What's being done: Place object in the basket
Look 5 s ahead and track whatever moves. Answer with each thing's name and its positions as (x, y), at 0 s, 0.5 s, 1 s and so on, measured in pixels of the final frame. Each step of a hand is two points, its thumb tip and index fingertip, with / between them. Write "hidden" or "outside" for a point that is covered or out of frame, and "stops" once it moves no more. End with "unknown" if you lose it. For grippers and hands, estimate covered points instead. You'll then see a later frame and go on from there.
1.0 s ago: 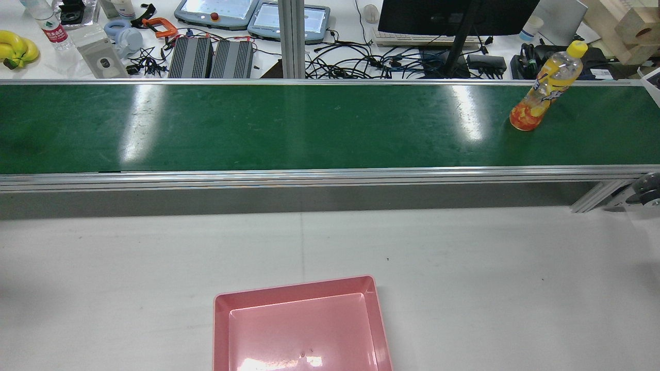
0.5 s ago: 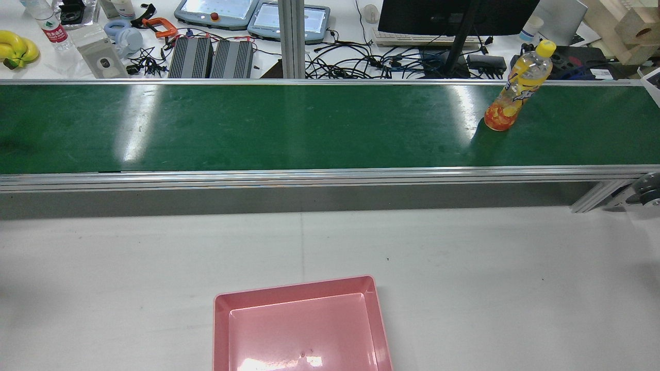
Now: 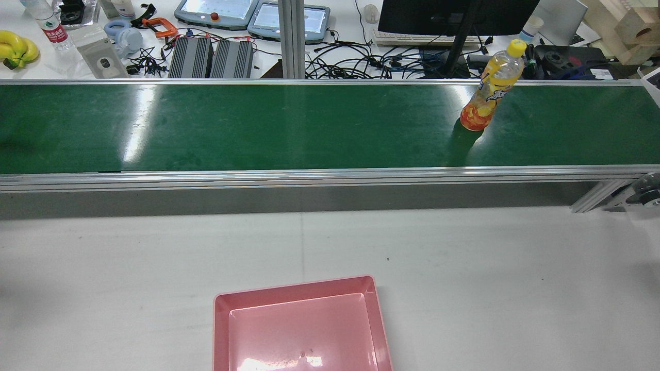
yellow-capped iced tea bottle: (493, 87) (465, 87) (435, 87) (405, 87) (375, 87) (347, 87) (314, 86) (281, 86) (249, 85) (216, 85) (182, 85)
left robot hand: outside outside outside outside outside outside (11, 104)/(30, 23) (12, 104)/(32, 22) (17, 101)/(33, 16) (42, 92)/(58, 6) (63, 102)/(79, 18)

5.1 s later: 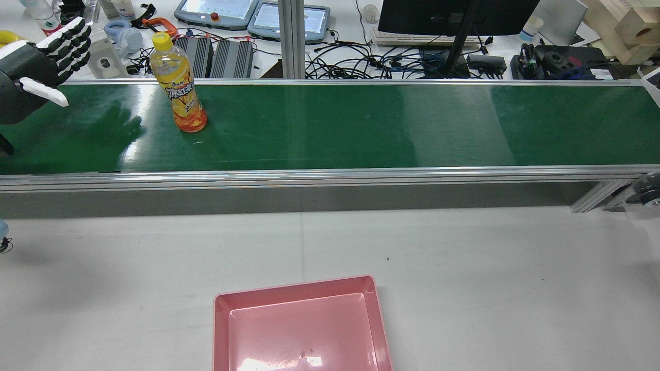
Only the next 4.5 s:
yellow-capped iced tea bottle: (178, 85) (145, 83) (113, 83) (91, 83) (90, 95) (138, 136) (186, 177) (212, 215) (233, 252) (253, 284)
left robot hand: (65, 104)/(81, 20) (88, 110)/(109, 28) (91, 105)/(117, 23) (81, 93)/(100, 40) (88, 97)/(103, 64) (135, 141)/(157, 107) (182, 184)/(210, 149) (213, 235)/(243, 187) (241, 287)/(271, 223) (266, 334)/(296, 256)

